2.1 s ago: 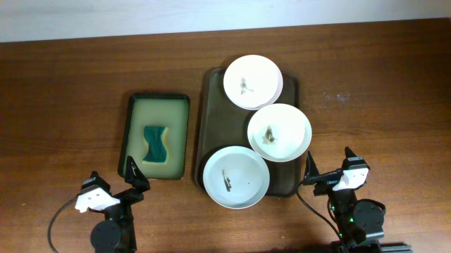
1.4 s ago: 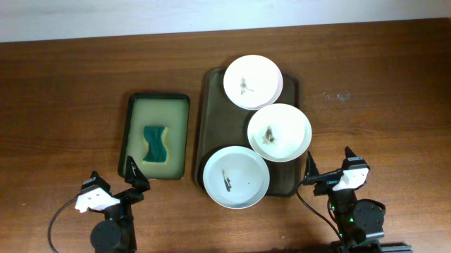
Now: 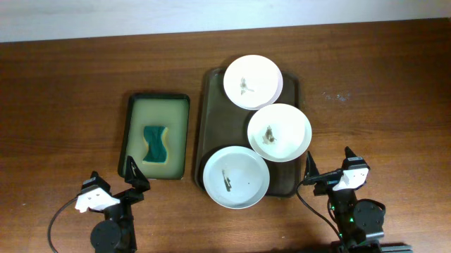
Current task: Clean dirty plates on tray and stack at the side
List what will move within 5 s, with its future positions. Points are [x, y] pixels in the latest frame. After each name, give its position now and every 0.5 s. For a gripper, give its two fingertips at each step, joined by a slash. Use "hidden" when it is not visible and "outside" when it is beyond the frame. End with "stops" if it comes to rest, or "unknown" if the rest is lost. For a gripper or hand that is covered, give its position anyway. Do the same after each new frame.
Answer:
robot's left gripper: [95, 170]/[129, 156] [95, 170]/[129, 156] [95, 170]/[129, 156] [95, 170]/[129, 156] [95, 170]/[129, 156] [95, 170]/[129, 156] [95, 170]/[129, 156] [95, 170]/[129, 156] [95, 170]/[129, 156] [101, 163]/[135, 153] [127, 128]/[160, 115]
robot's right gripper: [311, 154]/[347, 151] [311, 154]/[347, 151] [311, 154]/[347, 151] [311, 154]/[347, 151] [311, 154]/[347, 151] [311, 154]/[347, 151] [311, 154]/[347, 151] [311, 154]/[347, 151] [311, 154]/[347, 151] [309, 153]/[345, 149] [291, 128]/[323, 122]

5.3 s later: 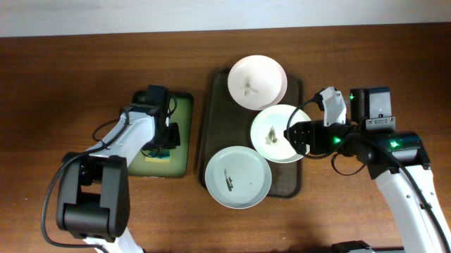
green and yellow sponge: [159, 143] [158, 148] [228, 114] [270, 130] [283, 134] [272, 129] [262, 127] [271, 132] hidden [221, 82] [240, 97]
cream plate: [282, 134] [282, 134] [282, 134] [279, 133] [280, 132] [277, 133] [274, 134] [273, 131] [256, 116] [266, 121] [269, 124]
pale pink plate: [257, 83] [257, 83] [257, 83] [256, 80] [259, 75] [260, 74] [260, 74] [259, 71] [254, 56] stops
robot's left gripper: [160, 144]/[169, 143] [156, 144]/[156, 144] [217, 101]/[217, 101] [275, 126]/[275, 126] [260, 120]/[260, 120] [269, 127]/[269, 127] [244, 106]/[244, 106] [276, 126]/[276, 126] [241, 97]/[241, 97] [215, 71]/[215, 71] [245, 91]/[245, 91]
robot's right gripper: [285, 133]/[312, 129] [290, 133]/[312, 130] [310, 133]/[321, 135] [306, 134]/[307, 134] [304, 136]/[304, 136] [304, 138]/[304, 138] [305, 138]/[305, 138] [305, 139]/[305, 139] [304, 139]/[304, 139] [270, 123]/[277, 123] [301, 131]/[303, 131]

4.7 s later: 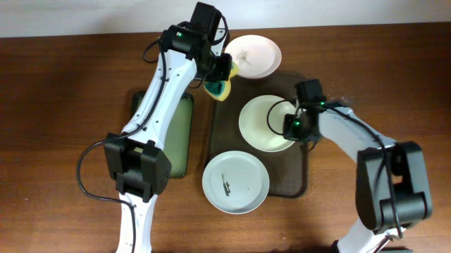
green and yellow sponge: [221, 82] [252, 107] [251, 118] [205, 103] [155, 138] [158, 136] stops
cream plate: [269, 123] [269, 124] [267, 126] [265, 125] [266, 124] [268, 114] [278, 108] [320, 123] [354, 135] stops
pale blue plate: [236, 182] [236, 182] [235, 182] [233, 181] [233, 181] [233, 181] [233, 181] [233, 181] [233, 181] [239, 169] [254, 139]
robot's left gripper: [220, 75]/[220, 75] [252, 100]/[252, 100] [259, 116]/[259, 116] [212, 86]/[212, 86] [153, 128]/[157, 128] [128, 122]/[165, 117] stops
robot's right gripper: [289, 133]/[291, 134] [292, 132]/[296, 133] [295, 135]/[295, 135] [292, 135]/[293, 135] [294, 139]/[294, 139] [299, 109]/[299, 109] [295, 109]/[295, 109] [296, 108]/[297, 107] [368, 135]/[381, 150] [256, 184]/[261, 184] [278, 143]/[286, 147]

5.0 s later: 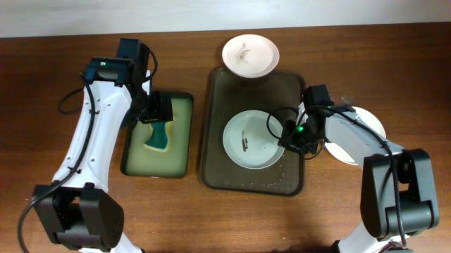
green and yellow sponge: [159, 135] [160, 136] [163, 136] [194, 122] [261, 139] [260, 136] [246, 130] [216, 121] [163, 116] [154, 135] [156, 136]
pale blue plate: [254, 139] [254, 139] [254, 139] [255, 139] [260, 137] [260, 135] [260, 133] [260, 133] [261, 131] [263, 123] [299, 119]
robot's left gripper: [128, 122]/[165, 117] [144, 133]/[165, 130] [148, 129]/[163, 127] [199, 115]/[199, 115] [265, 134]/[265, 134] [251, 136]/[251, 136] [273, 135]/[273, 135] [224, 121]/[224, 121] [145, 119]/[145, 119] [131, 127]/[163, 123] [116, 110]/[157, 104]
robot's right gripper: [279, 144]/[285, 147] [291, 130]/[301, 130] [290, 130]/[301, 130] [284, 135]/[294, 135] [286, 135]/[286, 135] [284, 136]/[284, 136] [288, 135]/[289, 135] [283, 135]/[283, 135] [300, 122]/[300, 122] [288, 119]/[288, 119] [296, 117]/[296, 117]

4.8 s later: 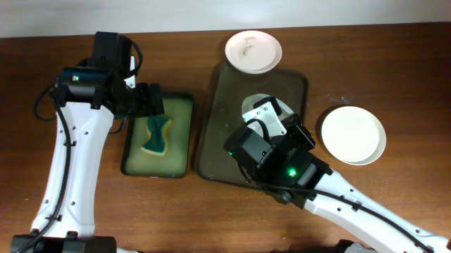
green and yellow sponge: [156, 136] [156, 136] [156, 136] [156, 136] [156, 136] [156, 136] [157, 138] [158, 143] [188, 134] [239, 129] [256, 146]
pale blue plate: [269, 119] [358, 119] [358, 131] [353, 134] stops
pale pink plate: [254, 52] [254, 52] [254, 52] [254, 52] [254, 104] [245, 139] [236, 147] [236, 147] [242, 144] [252, 140] [256, 139]
robot's left gripper: [116, 110]/[157, 104] [117, 111]/[157, 104] [117, 111]/[157, 104] [117, 111]/[157, 104] [117, 110]/[157, 104] [117, 111]/[157, 104] [139, 131]/[160, 128] [151, 131]/[164, 130] [185, 111]/[185, 111] [252, 136]/[252, 136] [223, 129]/[223, 129]
robot's right gripper: [296, 117]/[296, 117] [364, 121]/[364, 121] [353, 99]/[366, 106] [259, 64]/[273, 68] [277, 81]/[277, 81] [272, 133]/[281, 134] [278, 131]/[289, 128] [276, 123]/[287, 120] [266, 141]/[266, 141] [282, 144]/[282, 144] [278, 143]/[278, 143]

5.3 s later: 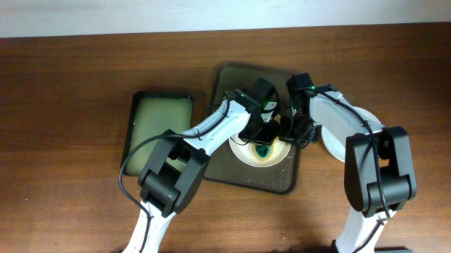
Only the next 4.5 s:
green and yellow sponge: [264, 147] [233, 134] [185, 107] [163, 136] stops
pale pink plate: [260, 138] [251, 134] [249, 138] [250, 138] [257, 123] [262, 122] [308, 128] [354, 134] stops
robot's left gripper: [268, 141]/[268, 141] [226, 131]/[226, 131] [185, 100]/[185, 100] [153, 123]/[169, 122] [137, 116]/[176, 110] stops
robot's right gripper: [287, 143]/[287, 143] [279, 142]/[279, 142] [276, 138]/[278, 138] [277, 137]/[278, 137] [285, 118]/[285, 117] [276, 118]/[276, 118] [316, 115]/[316, 115] [371, 128]/[383, 138] [288, 169]/[295, 170] [296, 167]/[296, 167]

